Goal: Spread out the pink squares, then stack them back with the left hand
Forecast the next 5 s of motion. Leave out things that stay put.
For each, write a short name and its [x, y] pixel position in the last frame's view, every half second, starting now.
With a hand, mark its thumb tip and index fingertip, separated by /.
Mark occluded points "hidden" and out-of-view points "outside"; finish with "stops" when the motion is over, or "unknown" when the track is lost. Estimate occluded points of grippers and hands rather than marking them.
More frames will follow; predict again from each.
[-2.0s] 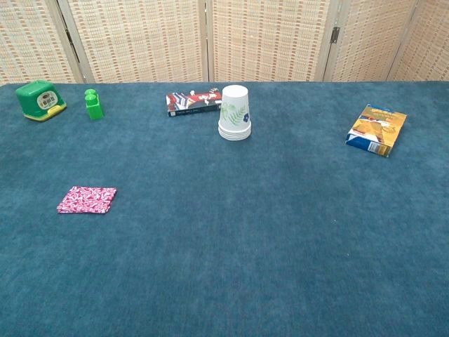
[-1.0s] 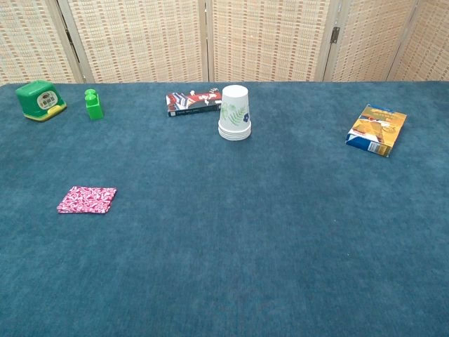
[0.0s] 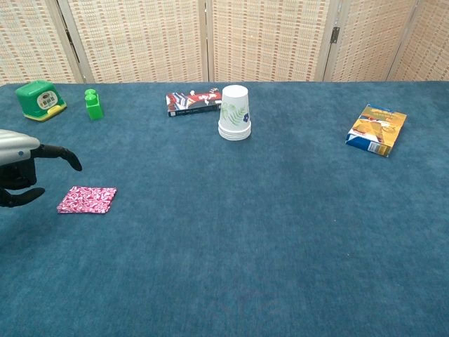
pink patterned square card: [87, 199] [87, 199] [83, 202] [65, 227] [60, 232] [61, 233] [60, 236] stops
pink patterned square card: [87, 200] [87, 200] [86, 201] [77, 214] stops
silver and black robot hand: [43, 190]/[79, 169] [55, 206]/[88, 186] [58, 213]/[90, 196] [40, 234]/[73, 222] [32, 229]/[62, 216] [39, 225]/[68, 212] [35, 232]/[65, 219] [29, 228]/[57, 215] [28, 215]/[53, 203] [28, 218]/[53, 206] [27, 222]/[53, 210]

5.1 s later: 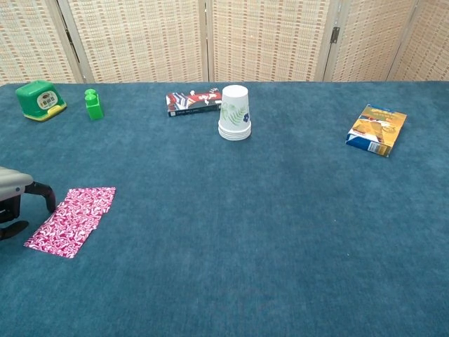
pink patterned square card: [58, 237] [76, 244] [94, 251] [94, 251] [94, 251] [91, 252] [90, 250] [90, 250] [87, 252] [82, 255] [82, 255]
pink patterned square card: [76, 216] [107, 220] [137, 232] stops
pink patterned square card: [88, 200] [104, 195] stops
silver and black robot hand: [27, 223]/[53, 211] [56, 229]/[78, 216] [88, 234]/[112, 223] [88, 230]/[115, 218] [88, 260]/[118, 246] [79, 256]/[108, 242] [75, 238]/[102, 224] [84, 232]/[110, 220] [77, 238]/[103, 227] [61, 233]/[86, 222] [72, 218]/[95, 199]

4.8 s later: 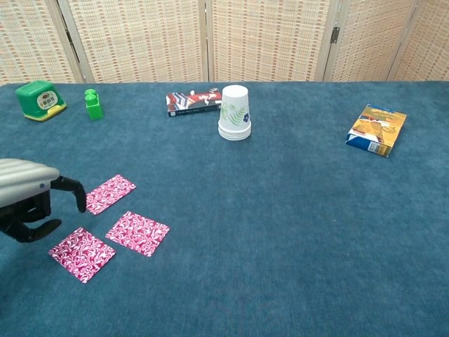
pink patterned square card: [107, 194] [107, 194] [107, 194] [107, 194] [107, 194] [107, 191] [107, 190] [107, 190] [107, 192] [102, 190] [88, 200]
silver and black robot hand: [60, 222]/[83, 211] [89, 212]/[113, 181] [105, 210]/[127, 172] [93, 204]/[114, 166] [104, 215]/[126, 176] [93, 205]/[112, 168] [93, 202]/[113, 167] [97, 203]/[115, 174] [98, 205]/[114, 179] [91, 201]/[108, 176] [73, 211]/[99, 184]

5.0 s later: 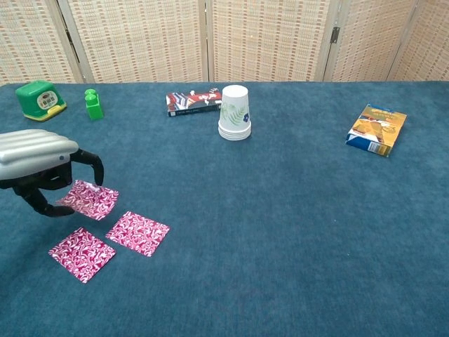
pink patterned square card: [88, 200] [74, 237] [74, 247] [77, 249] [78, 249] [79, 251] stops
silver and black robot hand: [73, 211]/[99, 184] [55, 247]/[88, 221] [56, 257]/[90, 230] [59, 260]/[92, 233] [59, 261]/[95, 233] [58, 262]/[98, 230] [81, 251]/[119, 217] [115, 249]/[148, 216] [125, 248]/[154, 219] stops

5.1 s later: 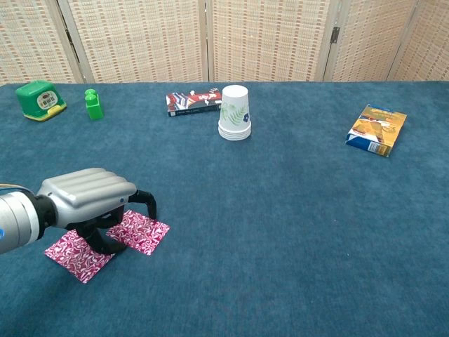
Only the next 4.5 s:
pink patterned square card: [138, 232] [139, 232] [138, 231] [130, 222] [96, 227] [80, 243] [80, 248] [81, 251] stops
silver and black robot hand: [125, 246]/[153, 218] [126, 246]/[154, 219] [126, 245]/[152, 218] [118, 236]/[144, 208] [84, 243]/[113, 214] [66, 260]/[98, 230] [64, 264]/[98, 233] [62, 266]/[100, 233] [59, 230]/[94, 192] outside

